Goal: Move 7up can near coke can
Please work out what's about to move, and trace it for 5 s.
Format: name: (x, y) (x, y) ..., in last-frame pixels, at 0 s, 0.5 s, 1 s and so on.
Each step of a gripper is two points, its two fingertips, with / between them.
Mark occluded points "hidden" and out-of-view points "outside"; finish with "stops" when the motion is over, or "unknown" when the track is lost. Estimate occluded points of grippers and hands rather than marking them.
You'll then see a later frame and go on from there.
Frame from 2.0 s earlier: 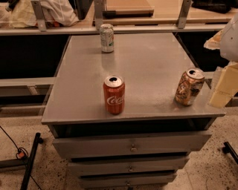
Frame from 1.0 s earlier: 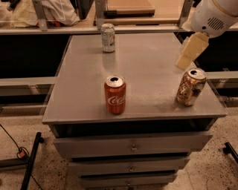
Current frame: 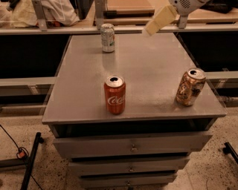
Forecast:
robot gripper: (145, 34)/(157, 14) (140, 35)/(152, 15) (127, 36)/(139, 19) (112, 37)/(125, 22) (100, 40)/(112, 25) (93, 43)/(105, 27) (92, 44)/(104, 28) (97, 42)/(109, 27) (99, 41)/(110, 27) (98, 42)/(110, 27) (99, 43)/(109, 28)

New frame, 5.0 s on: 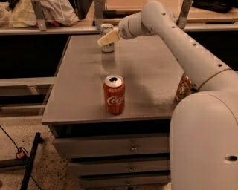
silver 7up can: (107, 38) (107, 38) (107, 38) (107, 38) (107, 38) (109, 38) (115, 37) (119, 42) (119, 52) (111, 59) (108, 62)
robot gripper: (99, 43)/(109, 28) (98, 44)/(108, 28) (95, 42)/(106, 27) (94, 41)/(104, 27) (97, 38)/(104, 28) (101, 36)/(106, 28) (106, 35)/(112, 27) (111, 39)/(117, 30) (112, 49)/(117, 40) (106, 58)/(110, 46) (103, 63)/(107, 49)

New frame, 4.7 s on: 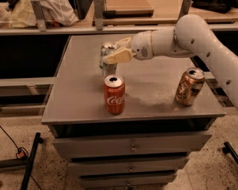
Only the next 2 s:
silver 7up can: (109, 60) (108, 63) (107, 67) (107, 70) (109, 69)
robot gripper: (103, 60)/(107, 47) (103, 64)/(106, 49) (106, 72)/(109, 48) (108, 78)/(113, 45) (106, 78)/(113, 44)

